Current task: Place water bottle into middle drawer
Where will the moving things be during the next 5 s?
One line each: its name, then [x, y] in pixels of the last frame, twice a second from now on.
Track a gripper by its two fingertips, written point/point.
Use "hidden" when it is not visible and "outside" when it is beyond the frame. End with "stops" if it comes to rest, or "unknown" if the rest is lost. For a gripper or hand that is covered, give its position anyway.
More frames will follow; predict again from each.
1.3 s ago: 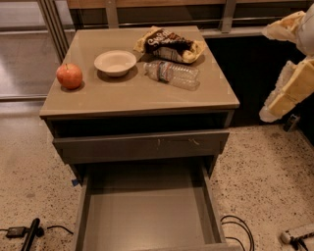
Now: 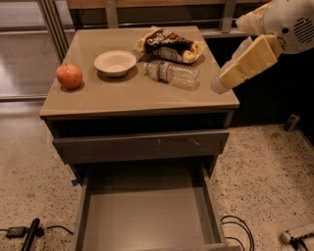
robot gripper with yellow fingers: [216, 88]/[236, 23] [206, 91]/[227, 24] [199, 90]/[217, 30] [193, 87]/[206, 36] [186, 85]/[195, 43] [177, 84]/[187, 46] [168, 84]/[177, 49] [161, 87]/[171, 52] [160, 92]/[171, 57] [160, 95]/[171, 60] [160, 93]/[170, 64]

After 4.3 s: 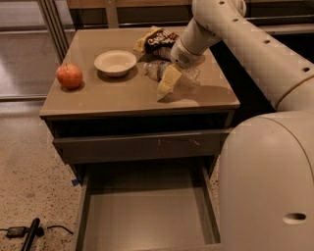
clear plastic water bottle: [172, 75] [171, 75] [168, 77] [167, 77] [167, 76] [169, 75] [177, 74] [186, 71] [193, 71] [200, 72] [203, 72]
robot gripper with yellow fingers: [160, 96]/[171, 59] [160, 94]/[170, 63] [162, 89]/[168, 67] [163, 87]/[168, 68] [163, 86]/[168, 68] [165, 86]/[170, 67] [172, 84]/[177, 65] [181, 83]/[186, 62] [187, 84]/[193, 61] [193, 85]/[200, 60] [196, 85]/[203, 60]

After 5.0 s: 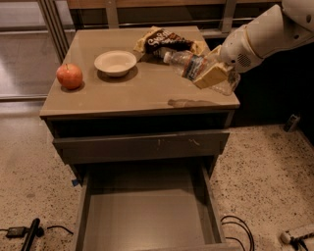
clear plastic water bottle: [203, 72] [199, 79] [194, 97] [180, 141] [169, 164] [162, 175] [160, 174] [151, 181] [145, 190] [140, 200] [138, 209]
robot gripper with yellow fingers: [196, 85]/[203, 60] [192, 92]/[199, 66] [186, 111]/[193, 83] [173, 154]/[179, 127] [163, 176]/[168, 150] [157, 186]/[161, 162] [155, 185]/[160, 161] [147, 192]/[152, 169] [141, 201]/[146, 179] [137, 210]/[142, 189] [135, 220]/[139, 199]

